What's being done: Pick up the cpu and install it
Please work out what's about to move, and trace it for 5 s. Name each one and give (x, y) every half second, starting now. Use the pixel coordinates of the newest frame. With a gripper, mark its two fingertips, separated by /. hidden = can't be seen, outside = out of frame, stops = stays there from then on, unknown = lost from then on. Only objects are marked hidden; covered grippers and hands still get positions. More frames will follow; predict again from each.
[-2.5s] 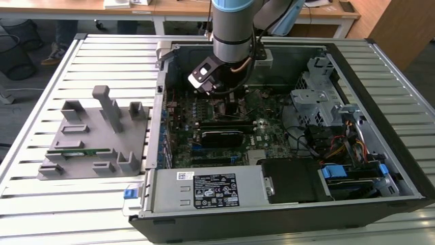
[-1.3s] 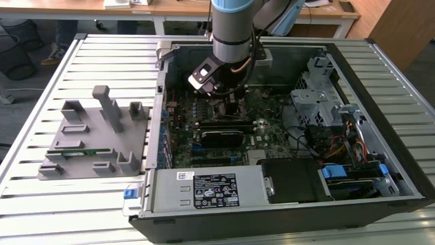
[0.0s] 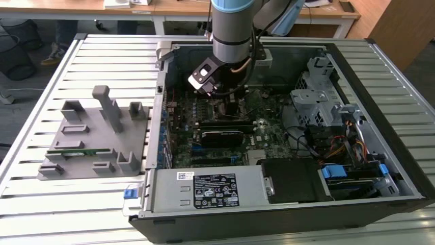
gripper: (228, 118)/(227, 106) (228, 118)/(226, 104) (228, 117)/(227, 103) (228, 114)/(227, 104) (228, 110)/(227, 105) (228, 106)/(228, 105) (228, 105)/(228, 104) (228, 104)/(228, 103) (228, 102)/(228, 102) (228, 100)/(228, 100) (229, 98)/(229, 97)

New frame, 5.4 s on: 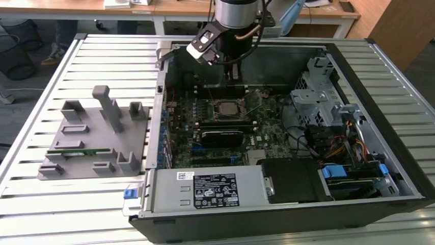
gripper: (229, 94)/(229, 93) (230, 92)/(230, 92) (230, 95)/(230, 95) (238, 95)/(238, 95) (245, 95)/(245, 95) (248, 95)/(248, 94) (254, 94)/(254, 94) (258, 94)/(258, 93) (260, 94)/(260, 94) (262, 95)/(262, 95) (264, 95)/(264, 95)

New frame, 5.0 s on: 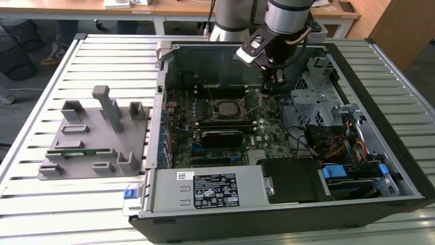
gripper: (264, 95)/(264, 95) (265, 96)/(265, 95) (266, 96)/(266, 95) (266, 97)/(266, 96) (267, 97)/(267, 97) (267, 99)/(267, 98) (266, 100)/(266, 100) (265, 100)/(265, 99) (262, 99)/(262, 99) (259, 98)/(259, 98) (256, 98)/(256, 98)

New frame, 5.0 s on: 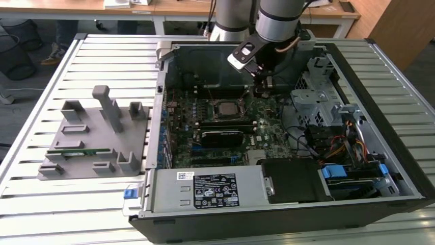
metal CPU socket retention frame: (246, 99) (244, 98) (243, 98) (243, 98) (242, 98) (239, 100) (234, 104) (228, 108) stops
gripper: (256, 98)/(256, 98) (253, 98)/(253, 98) (252, 99)/(252, 99) (251, 100)/(251, 100) (251, 101)/(251, 100) (249, 101)/(249, 101) (247, 101)/(247, 101) (245, 102)/(245, 101) (242, 103)/(242, 102) (239, 103)/(239, 103) (237, 103)/(237, 103)

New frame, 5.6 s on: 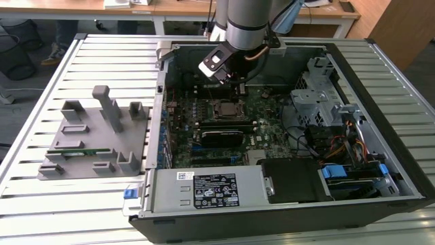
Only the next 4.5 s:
gripper: (234, 103)/(234, 103) (230, 104)/(230, 104) (228, 106)/(228, 105) (226, 107)/(226, 107) (223, 108)/(223, 107) (221, 109)/(221, 108) stops

